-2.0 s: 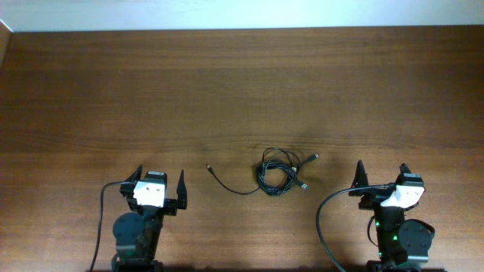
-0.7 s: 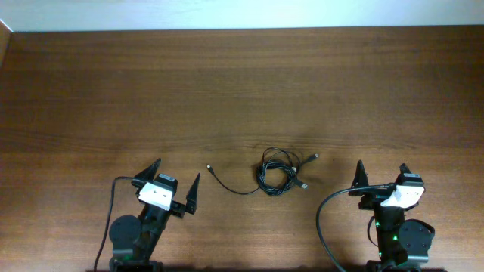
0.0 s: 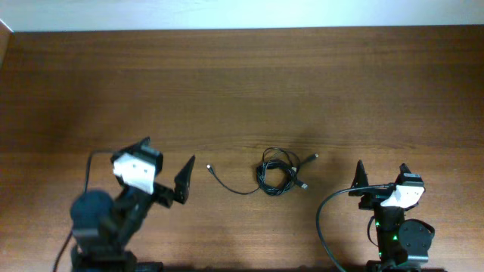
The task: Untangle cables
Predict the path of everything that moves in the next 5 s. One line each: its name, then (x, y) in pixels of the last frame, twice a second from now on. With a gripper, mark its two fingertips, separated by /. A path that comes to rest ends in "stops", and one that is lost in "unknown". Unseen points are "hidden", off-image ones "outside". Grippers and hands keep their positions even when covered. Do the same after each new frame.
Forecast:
tangled black cable bundle: (275, 175) (275, 175) (275, 175) (275, 175) (275, 175) (273, 172) (266, 168) (259, 167) (252, 165) (249, 161) (247, 168)
robot's left gripper: (151, 139)/(193, 157) (197, 121)/(221, 145) (229, 135)/(259, 151) (243, 154)/(266, 157) (253, 181)/(272, 179) (263, 176)/(263, 176) (239, 147)/(239, 147) (237, 143)/(237, 143) (241, 151)/(241, 151) (234, 151)/(234, 151) (235, 159)/(235, 159)
robot's right gripper: (360, 162)/(400, 165) (360, 162)/(400, 165) (360, 162)/(400, 165) (360, 162)/(400, 165) (360, 162)/(400, 165) (360, 162)/(400, 165) (360, 162)/(400, 165) (331, 172)/(345, 170) (326, 170)/(342, 176) (275, 164)/(291, 156) (256, 163)/(261, 160)

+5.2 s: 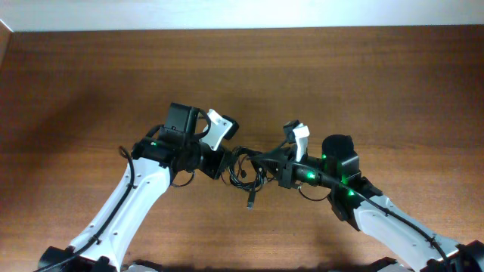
tangled black cable bundle: (247, 171) (222, 141) (228, 144) (234, 148) (238, 153) (240, 154) (237, 151) (229, 143) (234, 144) (239, 146) (232, 142)
robot's left gripper: (234, 158)/(234, 158) (191, 142)/(191, 142) (195, 136)/(196, 136) (216, 140)/(216, 140) (222, 141)/(222, 141) (228, 143)/(228, 143) (216, 140)/(216, 140) (194, 133)/(194, 133) (211, 130)/(211, 130) (220, 132)/(220, 132) (199, 126)/(199, 126)
robot's right gripper: (256, 157)/(257, 157) (268, 148)/(268, 148) (280, 148)/(286, 150) (263, 146)/(268, 148) (255, 143)/(261, 150) (255, 136)/(259, 145) (259, 126)/(259, 126) (294, 136)/(294, 136) (272, 148)/(282, 158) (254, 158)/(258, 160) (259, 170)/(275, 184)

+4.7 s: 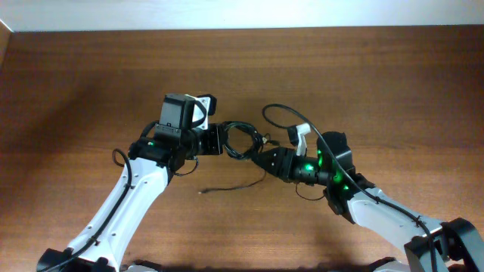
tangled black cable bundle: (242, 147) (225, 139) (238, 144) (249, 146) (258, 147) (262, 148) (257, 149) (238, 159) (227, 170) (223, 175) (224, 174)
robot's left gripper: (224, 134)/(224, 134) (198, 126)/(198, 126) (220, 132)/(220, 132) (230, 136)/(230, 136) (253, 144)/(253, 144) (260, 152)/(260, 152) (244, 137)/(244, 137) (226, 151)/(229, 149) (228, 153)/(229, 149) (184, 154)/(211, 140) (191, 156)/(221, 166)
robot's right gripper: (253, 159)/(260, 164) (258, 162)/(273, 174) (254, 155)/(258, 159) (253, 150)/(253, 150) (266, 147)/(266, 147) (259, 144)/(267, 152) (261, 156)/(278, 172) (260, 161)/(278, 179) (254, 171)/(262, 187) (254, 171)/(265, 186) (258, 175)/(270, 191)

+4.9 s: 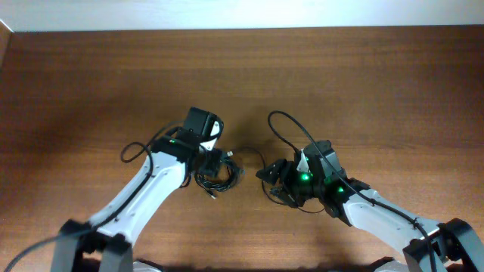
tangled black cable bundle: (223, 175) (228, 170) (252, 165) (254, 154) (241, 151) (235, 153) (235, 153) (238, 150) (241, 145) (245, 143) (248, 142)
robot's left gripper: (195, 153)/(216, 159) (208, 164)/(208, 164) (242, 160)/(242, 160) (252, 156)/(252, 156) (218, 154)/(232, 134) (200, 144)/(212, 141) (213, 141)/(228, 145) (217, 148)/(217, 148) (224, 143)/(224, 143) (246, 151)/(247, 150) (237, 133)/(238, 132)
robot's right gripper: (257, 175)/(270, 190) (258, 175)/(271, 189) (259, 174)/(272, 189) (265, 176)/(265, 176) (263, 182)/(272, 188) (262, 180)/(275, 188) (262, 179)/(276, 188) (260, 179)/(274, 188) (251, 164)/(260, 177) (259, 155)/(259, 155) (251, 159)/(252, 159)

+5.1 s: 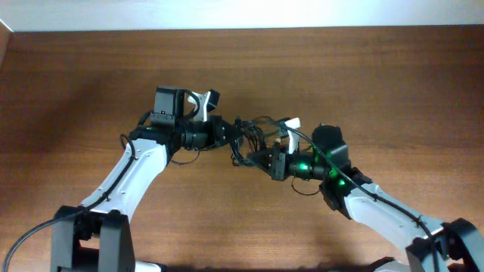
tangled black cable bundle: (249, 142) (250, 136) (248, 144) (243, 134) (244, 131) (255, 137) (252, 138) (251, 141) (251, 143) (252, 146) (240, 149)
robot's left gripper: (238, 131)/(238, 131) (245, 121)/(245, 121) (234, 135)/(234, 134) (209, 122)/(210, 122) (218, 128)/(218, 128) (240, 139)/(240, 139) (232, 137)/(233, 137) (228, 151)/(228, 150) (233, 153)/(233, 153) (235, 157)/(235, 156) (211, 145)/(213, 138)
robot's right gripper: (248, 158)/(248, 158) (247, 156)/(247, 156) (257, 156)/(257, 156) (270, 160)/(279, 162) (267, 170)/(270, 172) (266, 173)/(269, 176) (247, 162)/(255, 166) (249, 152)/(255, 158) (243, 162)/(248, 165) (250, 165)/(251, 166) (301, 168)/(301, 169)

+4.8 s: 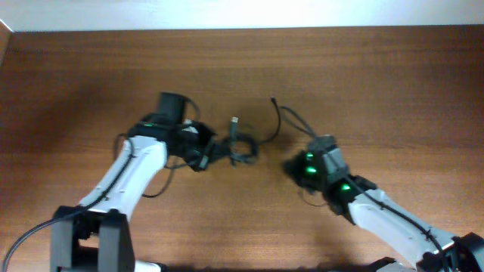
tangled black cable bundle: (245, 146) (235, 154) (228, 159) (227, 161) (220, 175) (219, 178) (222, 170) (230, 148) (239, 132) stops
robot's left gripper: (229, 151)/(230, 151) (208, 162)/(224, 134) (198, 176)/(209, 163) (215, 174)/(219, 168) (202, 187)/(212, 176) (197, 193)/(209, 181) (206, 196)/(208, 193) (216, 160)/(216, 160) (228, 150)/(228, 150) stops
robot's right gripper: (285, 165)/(285, 165) (295, 170)/(296, 171) (294, 173)/(297, 175) (294, 175)/(298, 179) (295, 177)/(299, 180) (294, 177)/(300, 181) (294, 178)/(300, 182) (269, 182)/(274, 185) (272, 195)/(279, 198) (278, 167)/(284, 170) (261, 158)/(269, 163)

